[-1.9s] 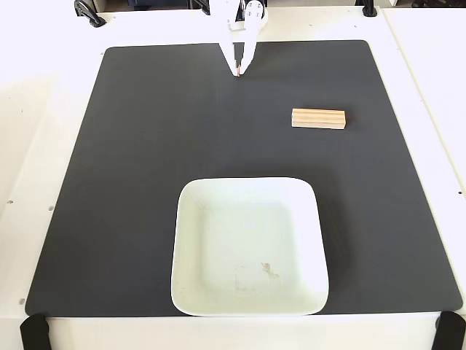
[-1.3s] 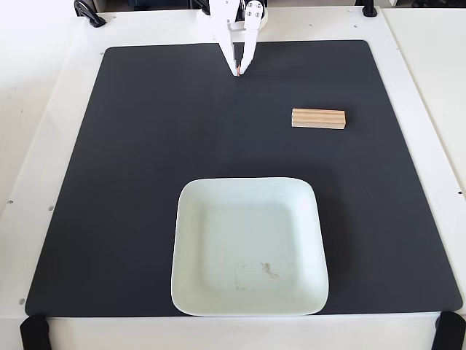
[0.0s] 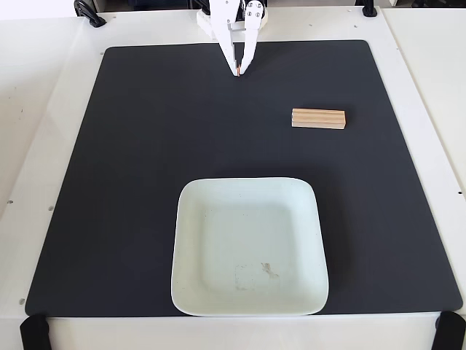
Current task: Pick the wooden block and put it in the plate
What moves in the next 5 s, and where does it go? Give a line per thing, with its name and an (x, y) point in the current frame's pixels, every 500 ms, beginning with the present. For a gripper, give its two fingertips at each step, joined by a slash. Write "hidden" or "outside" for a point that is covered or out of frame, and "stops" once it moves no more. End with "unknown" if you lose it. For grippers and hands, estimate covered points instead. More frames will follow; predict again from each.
wooden block: (318, 119) (318, 119) (318, 119) (318, 119) (318, 119) (318, 119) (318, 119) (318, 119) (319, 117) (321, 98) (312, 64)
white robot gripper: (236, 75)/(241, 74) (244, 72)/(249, 70) (256, 58)/(261, 55) outside (335, 57)/(341, 62) (314, 86)/(326, 119) (311, 102)/(320, 140) (314, 103)/(324, 140) (320, 111)/(327, 131) (321, 93)/(331, 108) (307, 56)/(327, 69)

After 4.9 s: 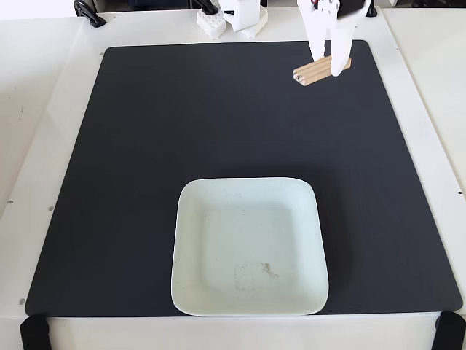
wooden block: (322, 69) (275, 43) (237, 126) (216, 201) (196, 222) (190, 222) (214, 223) (231, 223) (240, 234) (250, 247) (259, 261)
white robot gripper: (318, 61)/(335, 75) (264, 40)/(297, 44) (226, 123)/(262, 132) (205, 194)/(240, 204) (189, 214)/(221, 225) (184, 214)/(216, 226) (205, 216)/(238, 226) (220, 217)/(253, 226) (229, 198)/(255, 203) (238, 173)/(254, 175) (246, 149)/(253, 147)

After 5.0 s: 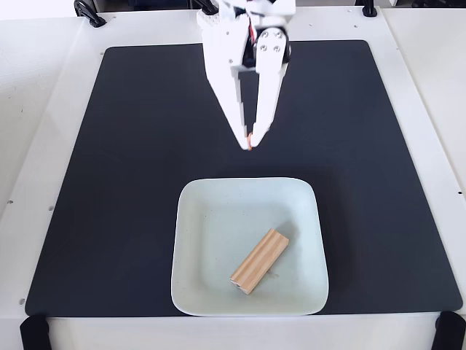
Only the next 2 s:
white robot gripper: (246, 149)/(253, 147) (244, 125)/(250, 123) (243, 101)/(248, 99) (241, 77)/(246, 75) (238, 76)/(243, 74)

